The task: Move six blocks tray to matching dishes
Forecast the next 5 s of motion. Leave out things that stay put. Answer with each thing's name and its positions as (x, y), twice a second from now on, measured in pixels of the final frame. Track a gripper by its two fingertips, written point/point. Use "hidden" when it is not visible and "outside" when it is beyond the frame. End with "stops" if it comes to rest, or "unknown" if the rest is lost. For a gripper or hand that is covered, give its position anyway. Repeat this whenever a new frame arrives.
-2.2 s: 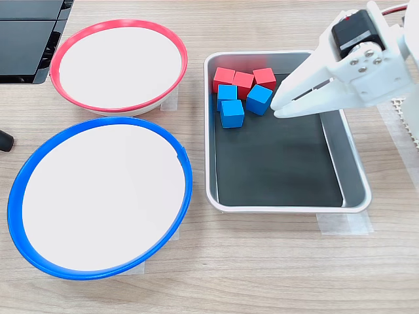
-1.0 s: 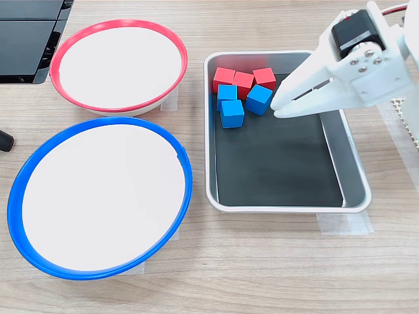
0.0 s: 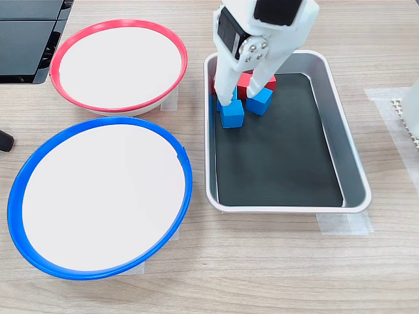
blue cube: (232, 114) (235, 114) (200, 116) (130, 151) (113, 193) (110, 200) (110, 200) (110, 200) (110, 200) (110, 200) (104, 214)
blue cube: (259, 100) (260, 100) (261, 99) (261, 99) (261, 99) (261, 99) (261, 99) (261, 99) (264, 101) (197, 118) (115, 167)
gripper: (245, 100)/(228, 104) (242, 109)/(220, 115) (258, 112)/(249, 116) (108, 145)/(95, 146) (233, 111)/(232, 111) (277, 76)/(267, 93) (261, 86)/(253, 102) (277, 93)/(271, 110) (261, 94)/(257, 104) (230, 118)/(223, 125) (133, 144)/(99, 150)

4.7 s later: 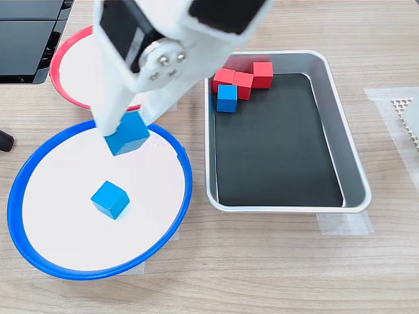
blue cube: (110, 200) (100, 223) stops
blue cube: (126, 133) (107, 190) stops
red cube: (263, 75) (263, 75) (263, 75) (263, 78) (265, 80) (272, 83) (263, 75) (193, 42) (142, 65) (115, 77) (115, 77)
gripper: (137, 126)/(123, 129) (167, 141)/(157, 145) (295, 58)/(291, 59) (271, 54)/(253, 49) (280, 72)/(259, 71) (280, 78)/(259, 78) (284, 90)/(275, 90) (175, 37)/(163, 34) (139, 66)/(116, 62) (267, 63)/(263, 67) (259, 91)/(250, 105)

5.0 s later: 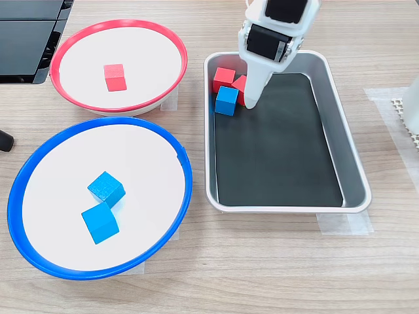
blue cube: (227, 101) (223, 97) (225, 98) (225, 98) (225, 98) (225, 98) (225, 98) (225, 98) (225, 99) (202, 127) (161, 174)
red cube: (244, 90) (246, 90) (280, 84) (176, 80) (137, 83) stops
gripper: (259, 91)/(250, 105) (246, 81)/(237, 93) (276, 78)/(270, 84) (143, 44)/(131, 42) (221, 71)/(219, 72) (246, 80)/(238, 92) (221, 80)/(218, 99) (217, 86)/(215, 105) (222, 92)/(222, 112) (256, 118)/(257, 126) (154, 143)/(144, 147)

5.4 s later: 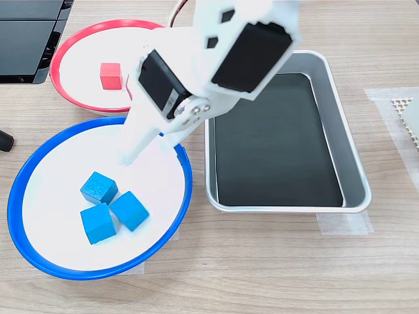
red cube: hidden (226, 78) (226, 78) (223, 78) (222, 78) (221, 79) (231, 81) (277, 88) (147, 57) (114, 83) (115, 91)
gripper: (158, 153)/(126, 162) (264, 75)/(259, 77) (264, 82)/(245, 86) (236, 79)/(212, 80) (239, 69)/(218, 67) (233, 74)/(212, 72) (239, 84)/(221, 84) (287, 91)/(279, 95) (128, 53)/(116, 49) (123, 45)/(88, 32) (260, 76)/(260, 76)

